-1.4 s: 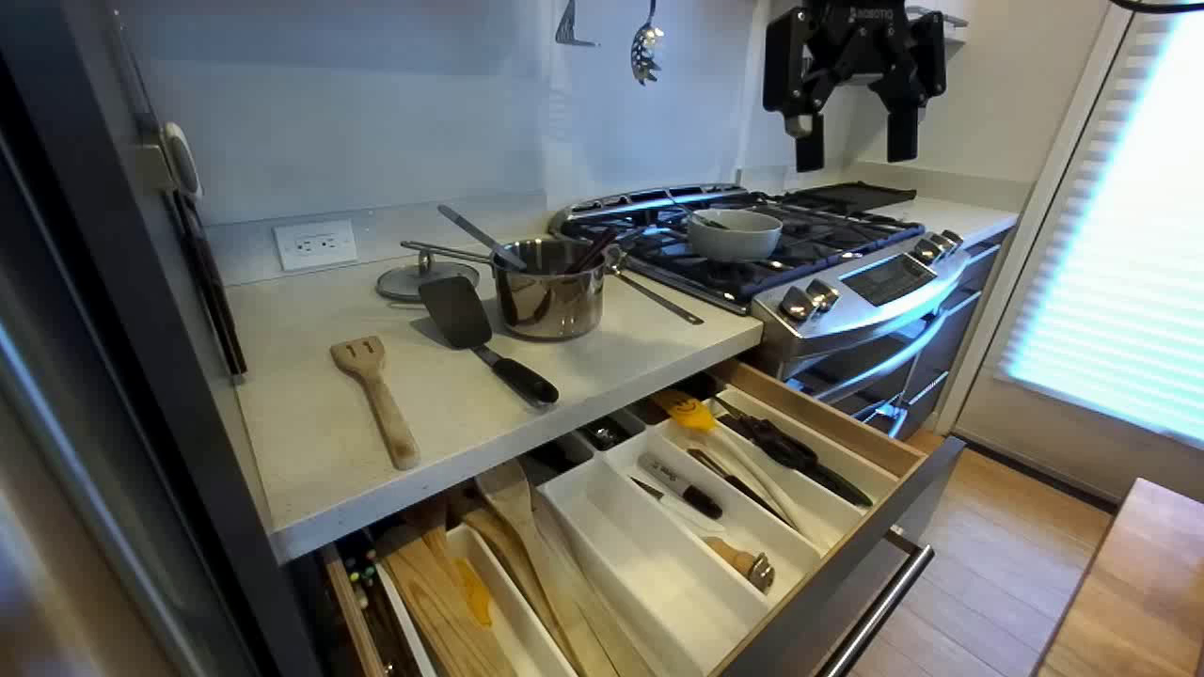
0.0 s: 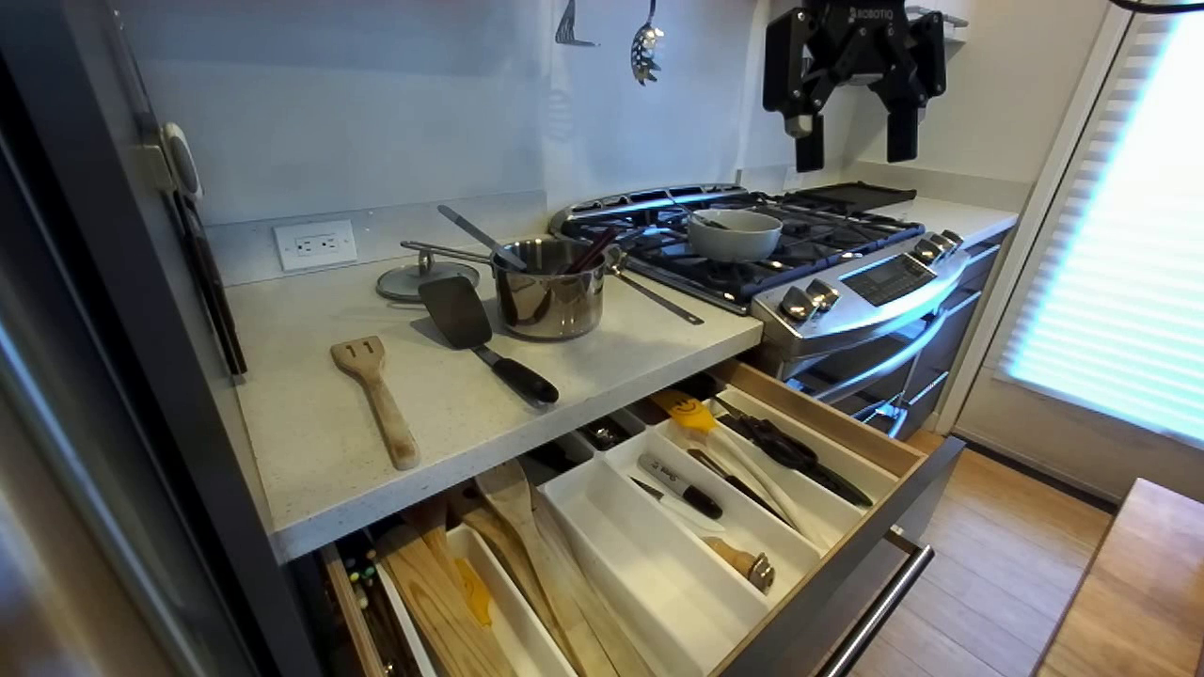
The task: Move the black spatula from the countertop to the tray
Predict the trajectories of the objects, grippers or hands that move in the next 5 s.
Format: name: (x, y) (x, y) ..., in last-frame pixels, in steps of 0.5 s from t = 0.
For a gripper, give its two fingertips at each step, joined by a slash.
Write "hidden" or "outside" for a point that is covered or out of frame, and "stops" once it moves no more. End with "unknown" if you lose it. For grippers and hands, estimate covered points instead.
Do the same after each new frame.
gripper: (899, 161)/(817, 172) (899, 161)/(817, 172) (899, 161)/(817, 172) (899, 161)/(817, 172) (885, 209)/(798, 229) (836, 327)/(755, 359) (704, 296)/(628, 307) (574, 331)/(498, 334) (574, 337)/(502, 345) (556, 372)/(503, 383) (534, 385)/(511, 390)

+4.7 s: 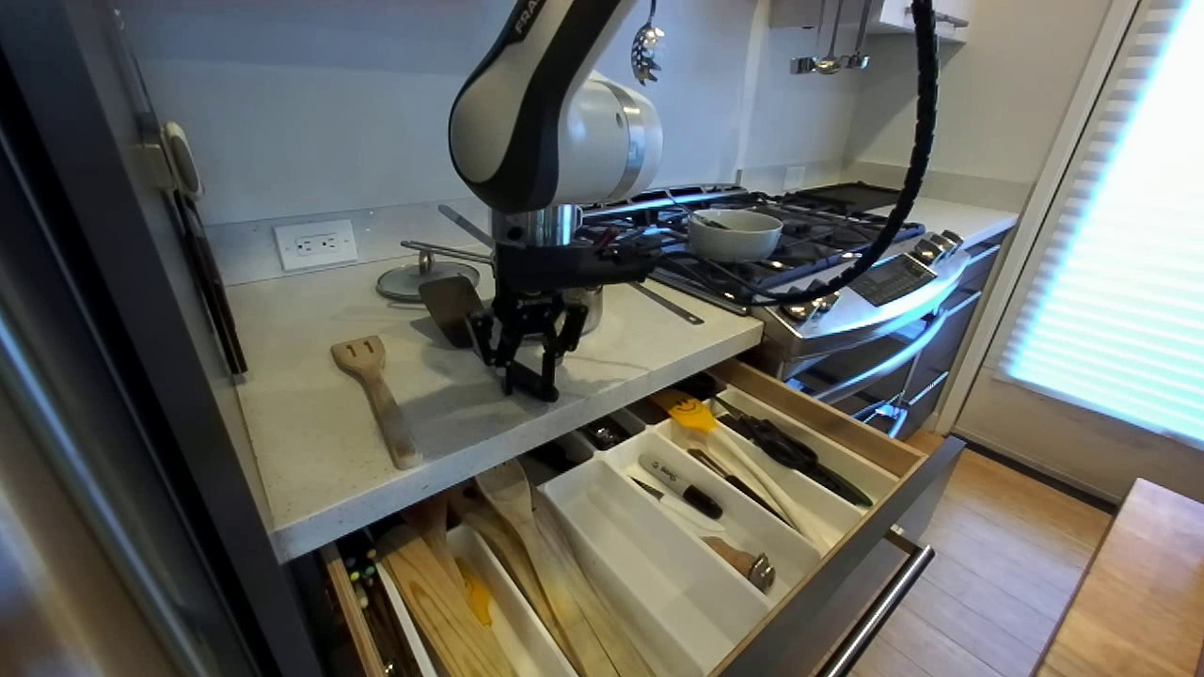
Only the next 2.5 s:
black spatula: (482, 342) (475, 340) (459, 340) (528, 420) (587, 483) (632, 530)
gripper: (547, 383)/(508, 392) (523, 383)/(500, 388) (515, 339)/(490, 341) (617, 284)/(597, 275) (745, 213)/(728, 190) (743, 308)/(688, 286)

